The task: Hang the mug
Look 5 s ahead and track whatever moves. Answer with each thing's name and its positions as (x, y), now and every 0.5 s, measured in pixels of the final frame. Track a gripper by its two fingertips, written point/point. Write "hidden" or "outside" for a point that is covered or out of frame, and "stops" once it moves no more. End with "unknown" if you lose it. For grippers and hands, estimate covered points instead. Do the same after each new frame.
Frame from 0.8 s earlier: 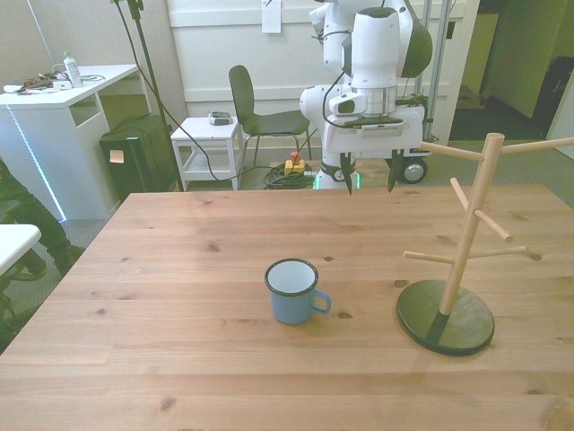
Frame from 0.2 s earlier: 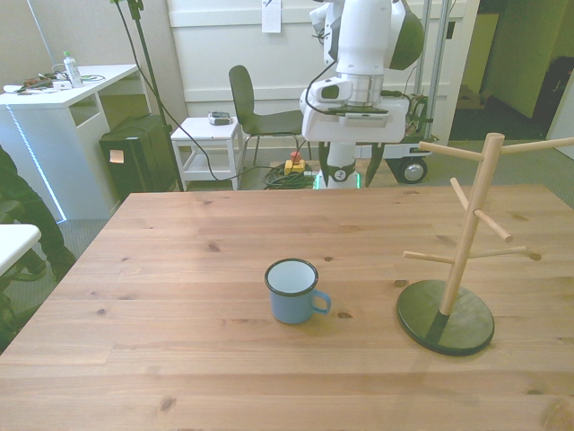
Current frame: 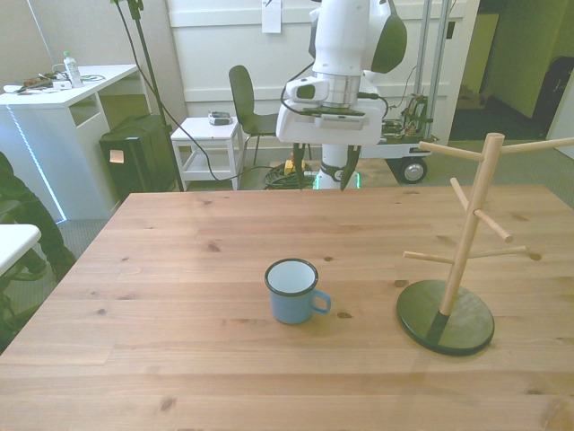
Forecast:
blue enamel mug: (294, 292) (294, 292) (294, 292) (294, 292) (294, 292) (294, 292) (294, 292) (295, 291) (290, 284) (286, 278) (298, 239)
robot gripper: (300, 190)/(342, 190) (270, 225)/(313, 224) (266, 242)/(307, 237) (280, 260)/(320, 251) (291, 276)/(330, 264) (301, 288)/(338, 273) (308, 288)/(339, 275) (305, 287)/(325, 278) (303, 281)/(311, 278) (301, 276)/(307, 275) (315, 242)/(320, 242)

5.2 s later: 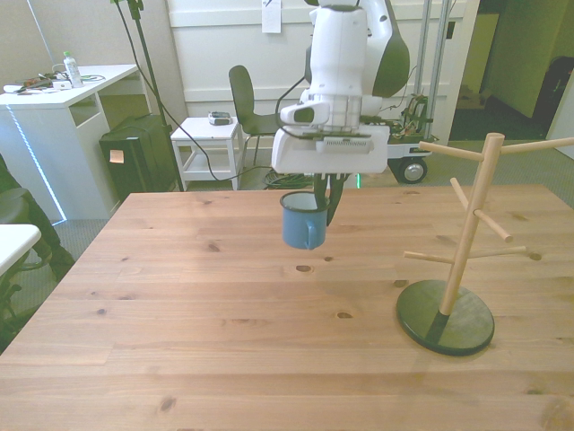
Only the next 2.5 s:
blue enamel mug: (304, 220) (354, 173) (391, 151) (400, 141) (409, 145) (419, 151)
robot gripper: (322, 225)/(327, 225) (372, 177)/(379, 178) (409, 154)/(416, 155) (418, 144)/(425, 145) (427, 148)/(434, 149) (437, 154)/(445, 154)

